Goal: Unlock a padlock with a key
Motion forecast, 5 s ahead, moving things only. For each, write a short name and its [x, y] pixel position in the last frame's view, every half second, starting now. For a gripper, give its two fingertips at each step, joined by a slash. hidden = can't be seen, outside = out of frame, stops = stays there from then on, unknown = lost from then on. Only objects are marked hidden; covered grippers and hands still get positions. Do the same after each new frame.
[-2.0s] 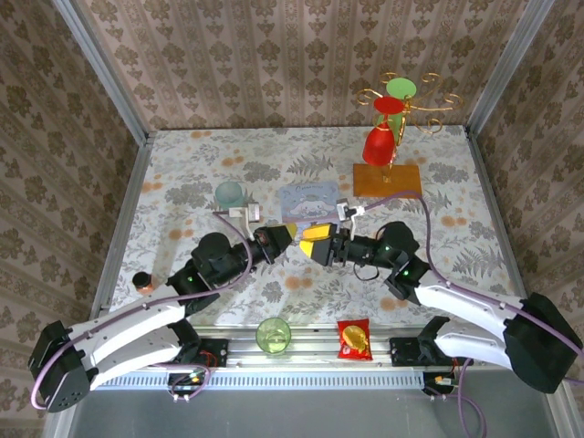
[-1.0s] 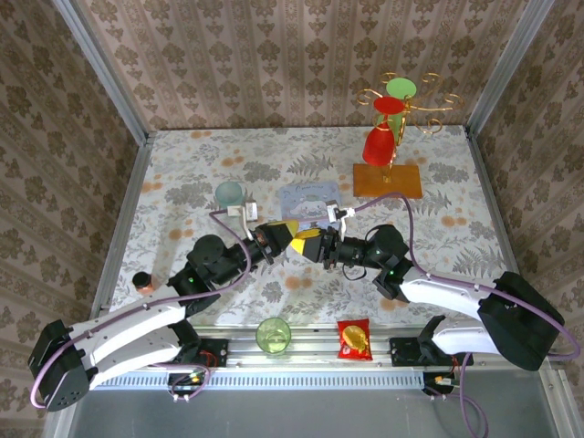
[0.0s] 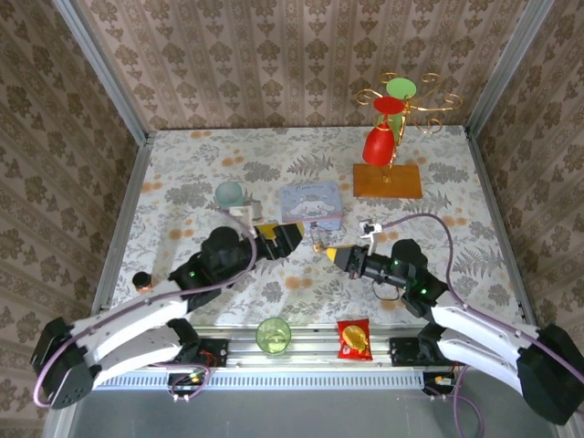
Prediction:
brass padlock: [317, 242] hidden hidden hidden [316, 240] [316, 237] [316, 228] [319, 216] [321, 210] stops
small silver key: [323, 251] [340, 254] [354, 257] [354, 260] [348, 259] [338, 244] [332, 235] [332, 226] [331, 221] [332, 219] [332, 215]
robot's left gripper: [281, 225]/[301, 224] [302, 249]/[323, 248] [311, 244]/[328, 243] [318, 240]/[325, 239] [319, 240]/[321, 239] [317, 235]/[318, 234] [316, 228]/[316, 227] [320, 215]/[320, 214] [323, 208]/[323, 207] stops
robot's right gripper: [328, 248]/[328, 248] [357, 260]/[358, 260] [359, 259]/[360, 259] [360, 262]/[360, 262] [354, 261]/[354, 261] [341, 243]/[342, 244] [337, 237]/[337, 237] [336, 228]/[336, 228] [336, 222]/[336, 222] [337, 220]/[337, 220] [337, 217]/[338, 217]

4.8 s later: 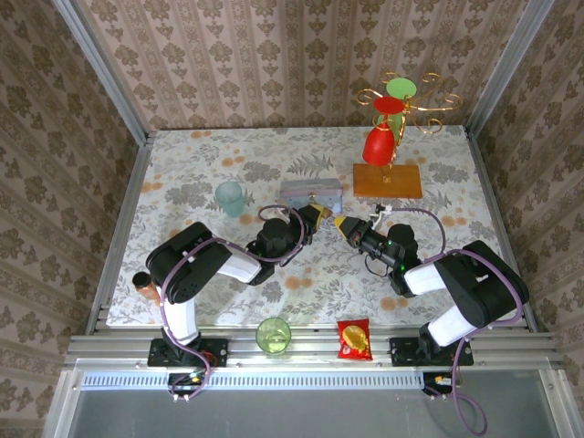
light blue tin box: [311, 197] [311, 196] [311, 196] [312, 197] [314, 200] [315, 206] [317, 208] stops
brass padlock: [321, 209] [321, 204] [321, 203] [322, 205] [322, 218] [321, 237] stops
small silver key: [332, 217] [331, 213] [330, 211] [330, 211] [331, 225] [329, 245] [327, 251] stops
robot's left gripper: [324, 208]/[324, 207] [324, 203]/[324, 202] [324, 203]/[324, 202] [323, 204]/[323, 203] [324, 218]/[324, 217] [323, 238]/[324, 237] [323, 243]/[325, 239] [324, 245]/[328, 239] [326, 246]/[331, 238] [327, 245]/[329, 243] [326, 244]/[328, 242]
robot's right gripper: [337, 218]/[337, 219] [336, 213]/[336, 214] [337, 211]/[337, 212] [331, 211]/[331, 211] [331, 224]/[331, 224] [328, 249]/[329, 249] [328, 254]/[328, 254] [325, 255]/[325, 255] [329, 253]/[329, 254] [329, 255]/[330, 255] [333, 247]/[342, 246]

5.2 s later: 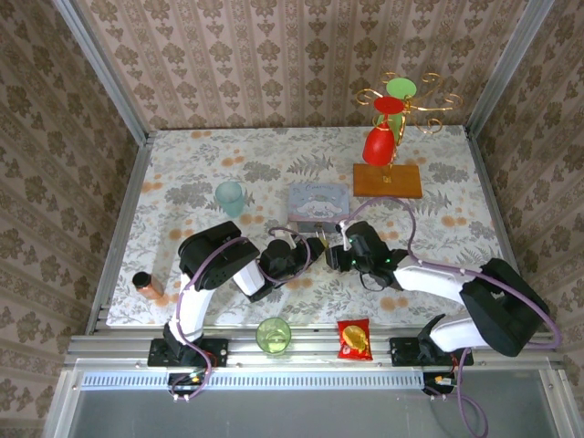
robot's left gripper: [326, 244]/[328, 242] [327, 243]/[328, 242] [326, 244]/[327, 242] [323, 245]/[325, 243] [324, 244]/[324, 243] [316, 240]/[318, 238] [308, 239]/[311, 237] [305, 238]/[309, 237] [293, 244]/[298, 242] stops
robot's right gripper: [329, 253]/[338, 250] [327, 259]/[336, 255] [326, 254]/[327, 254] [328, 258]/[328, 258] [327, 259]/[327, 259] [327, 259]/[328, 259] [333, 258]/[337, 258] [331, 233]/[340, 234] [324, 235]/[332, 236] [321, 234]/[327, 234] [321, 239]/[325, 239]

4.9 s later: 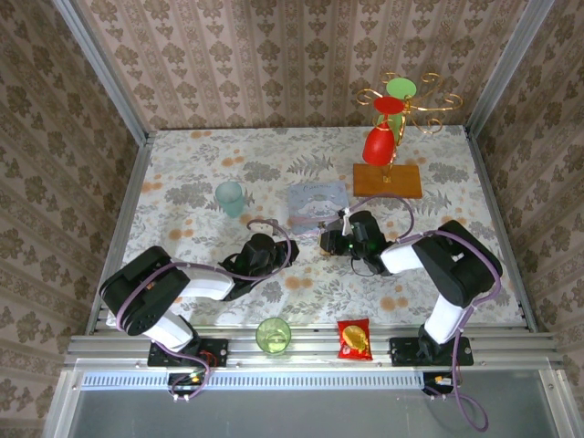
light blue tin box: [318, 207] [318, 207] [319, 209] [321, 211] [322, 213] [323, 214] [322, 214] [311, 214] [306, 214] stops
brass padlock: [325, 245] [324, 245] [324, 247] [326, 248] [330, 244] [336, 239] [343, 234] [352, 231] [369, 243] [374, 258] [370, 261]
small silver key: [326, 259] [324, 259] [321, 260] [320, 259] [324, 256] [329, 250] [335, 244] [345, 241] [367, 255] [374, 272] [371, 275]
robot's left gripper: [293, 245]/[298, 243] [293, 245]/[298, 244] [326, 187]/[334, 190] [326, 206]/[330, 208] [326, 207]/[329, 208] [324, 207]/[327, 209] [323, 209]/[325, 210] [313, 209]/[320, 213] [283, 196]/[299, 202] [276, 234]/[292, 239] [269, 246]/[291, 252]
robot's right gripper: [321, 238]/[327, 239] [323, 239]/[323, 239] [326, 241]/[326, 242] [328, 241]/[328, 241] [332, 238]/[332, 238] [342, 231]/[343, 231] [348, 230]/[348, 230] [355, 228]/[356, 229] [372, 229]/[372, 229] [379, 257]/[380, 257] [365, 255]/[366, 256]

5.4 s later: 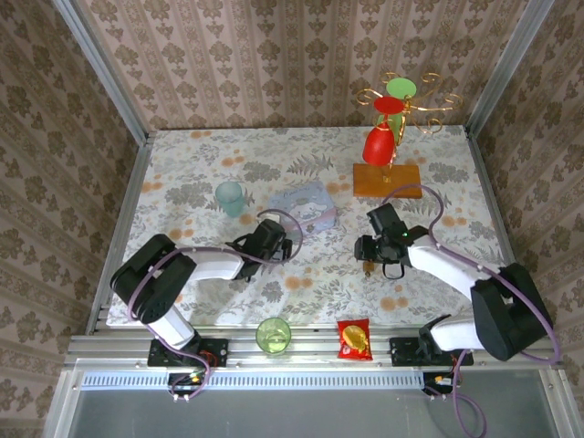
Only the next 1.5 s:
robot's left gripper: [264, 240]/[287, 242] [246, 226]/[276, 229] [168, 235]/[202, 232] [169, 213]/[200, 210]
robot's right gripper: [361, 251]/[376, 252] [388, 222]/[421, 229] [405, 225]/[438, 229] [395, 201]/[428, 203]

